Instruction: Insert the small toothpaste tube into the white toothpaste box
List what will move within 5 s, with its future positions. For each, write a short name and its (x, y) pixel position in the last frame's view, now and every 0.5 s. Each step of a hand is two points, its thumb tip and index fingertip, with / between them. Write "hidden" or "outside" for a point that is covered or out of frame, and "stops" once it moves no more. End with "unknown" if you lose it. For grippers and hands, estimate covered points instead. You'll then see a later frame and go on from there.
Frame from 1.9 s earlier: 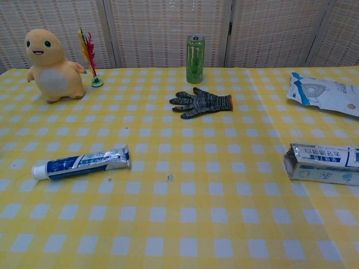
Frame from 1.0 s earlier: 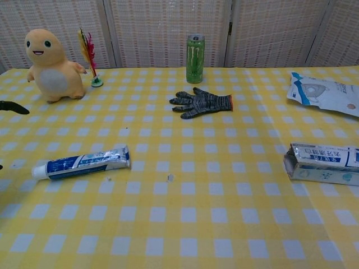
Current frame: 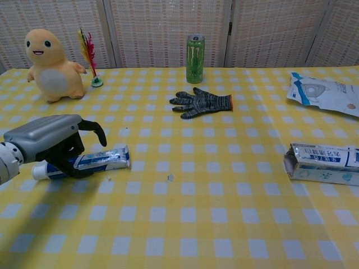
blue and white toothpaste tube: (82, 164) (82, 164) (82, 164) (88, 164) (109, 147) (106, 135) (109, 130) (110, 122) (110, 94) (130, 45) (150, 13)
white toothpaste box: (342, 165) (342, 165) (342, 165) (342, 165) (342, 165) (342, 165) (342, 165) (341, 164) (331, 146) (285, 115) (246, 107)
left robot hand: (93, 173)/(105, 146) (99, 169)/(110, 144) (107, 170)/(115, 148) (114, 165)/(118, 147) (115, 138)/(115, 112) (109, 126)/(107, 95) (106, 121)/(101, 86) (104, 110)/(96, 73) (103, 75)/(89, 39) outside outside
right robot hand: outside outside outside outside outside (358, 168)/(345, 126) (358, 172)/(338, 142) (352, 170)/(336, 145) (339, 151)/(329, 126) (293, 124)/(288, 98) (254, 117)/(253, 92)

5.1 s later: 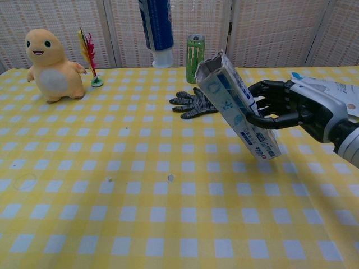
blue and white toothpaste tube: (154, 7) (171, 6) (168, 8) (162, 4) (168, 2) (171, 1) hidden hidden hidden hidden hidden
white toothpaste box: (238, 106) (211, 110) (196, 101) (203, 83) (211, 72) (219, 61) (217, 49) (218, 48) (221, 58) (236, 90) (257, 125)
right robot hand: (247, 117)/(246, 92) (220, 120)/(221, 94) (206, 111)/(207, 85) (213, 91)/(215, 66) (222, 81)/(225, 56) (231, 70)/(234, 46) (230, 55)/(234, 31) (230, 55)/(234, 29) (233, 64)/(235, 37) (245, 97)/(241, 67) (263, 132)/(254, 103)

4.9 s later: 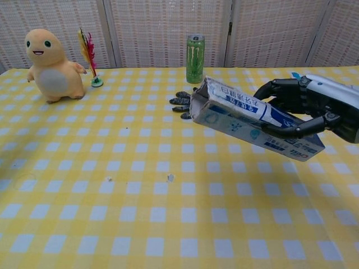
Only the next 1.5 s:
white toothpaste box: (256, 120) (264, 143) (266, 163) (264, 171)
right robot hand: (262, 127)/(254, 98) (268, 149)/(256, 122) (278, 162)/(261, 124) (288, 161)/(268, 106)

